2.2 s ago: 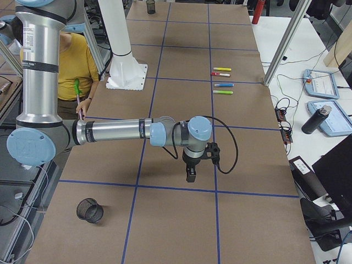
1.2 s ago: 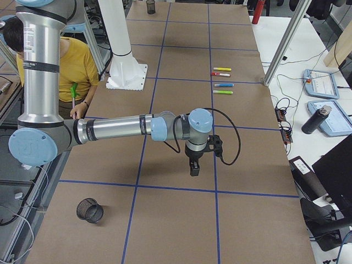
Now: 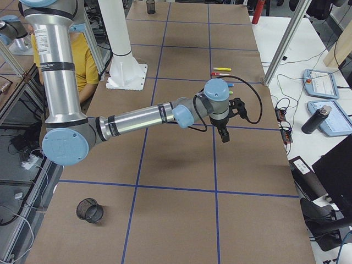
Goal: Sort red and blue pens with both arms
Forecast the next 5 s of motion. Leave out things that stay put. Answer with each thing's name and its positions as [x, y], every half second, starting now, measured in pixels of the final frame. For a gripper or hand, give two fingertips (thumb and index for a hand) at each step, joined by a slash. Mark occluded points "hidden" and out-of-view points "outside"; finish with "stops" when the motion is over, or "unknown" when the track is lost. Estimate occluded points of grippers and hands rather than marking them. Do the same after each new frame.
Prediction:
hand on the left: outside outside [62, 101]/[60, 106] [60, 68]/[61, 70] [58, 40]/[62, 38] stops
robot's left gripper: outside [215, 5]/[210, 9] [216, 23]/[214, 26] [219, 45]/[218, 48] [220, 60]/[220, 66] [219, 67]/[219, 73] [219, 69]/[219, 73] [218, 71]/[217, 75] stops
robot's right gripper: [217, 124]/[224, 140] [217, 116]/[223, 131] [216, 112]/[221, 126] stops

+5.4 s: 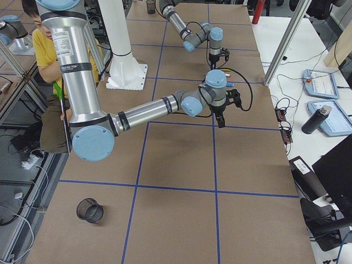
red and white pen: [221, 74] [222, 73] [220, 61] [216, 43] [212, 26] hidden hidden hidden hidden hidden hidden
green-handled reacher stick: [63, 113] [63, 113] [63, 113] [63, 113] [63, 113] [63, 113] [65, 111] [69, 106] stops
robot's left gripper: [216, 73]/[216, 75] [217, 72]/[216, 74] [215, 66]/[215, 67] [209, 47]/[208, 48] [205, 24]/[204, 26] [204, 5]/[203, 6] outside outside outside outside outside

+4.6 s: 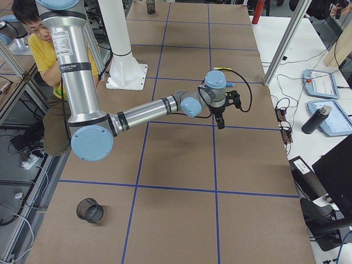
robot's left gripper: outside outside outside [148, 2]/[150, 1] [146, 3]/[148, 3] [147, 2]/[148, 1] [149, 2]/[150, 2] [149, 2]/[151, 2] [147, 1]/outside outside outside

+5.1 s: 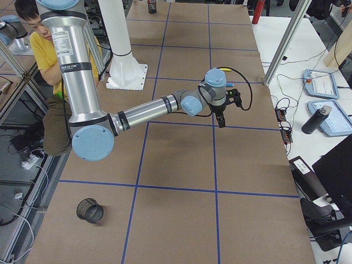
robot's left gripper: outside outside outside outside outside/[191, 1] stops
robot's right gripper: [217, 113]/[221, 127] [217, 112]/[221, 126] [217, 110]/[221, 124] [217, 99]/[221, 113] [216, 83]/[219, 95] [215, 73]/[219, 85] [219, 72]/[223, 82] [222, 69]/[225, 78] [218, 75]/[221, 83] [215, 78]/[218, 84] [215, 81]/[217, 86]

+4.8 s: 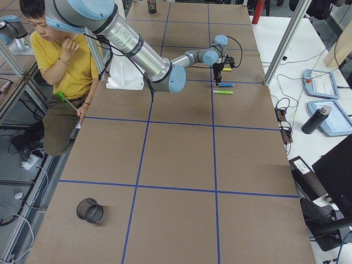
blue pen: [224, 85] [224, 85] [224, 85] [224, 85] [225, 83] [227, 79] [228, 74] [229, 85] [226, 100] [215, 121] [196, 143]
robot's right gripper: [215, 80]/[217, 86] [216, 82]/[217, 87] [217, 84]/[217, 87] [216, 85]/[217, 87] [217, 85]/[217, 86] [220, 77]/[220, 79] [219, 73]/[219, 75] [220, 83]/[221, 85] [216, 97]/[216, 100] [205, 117]/[206, 120] [187, 148]/[188, 151]

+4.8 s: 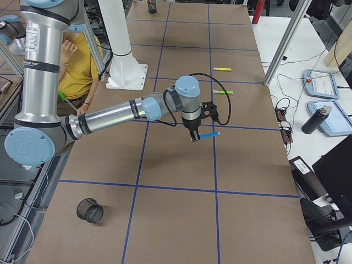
blue pen: [207, 136] [175, 158] [142, 181] [119, 187] [104, 177] [98, 178] [94, 183] [85, 189] [80, 199] [78, 204] [80, 206]
robot's right gripper: [194, 138]/[195, 141] [166, 168]/[167, 171] [130, 185]/[129, 189] [100, 175]/[98, 179] [91, 161]/[88, 164] [92, 163]/[89, 166] [90, 170]/[87, 173] [79, 175]/[75, 177] [73, 186]/[69, 189] [72, 190]/[68, 193] [74, 191]/[71, 193]

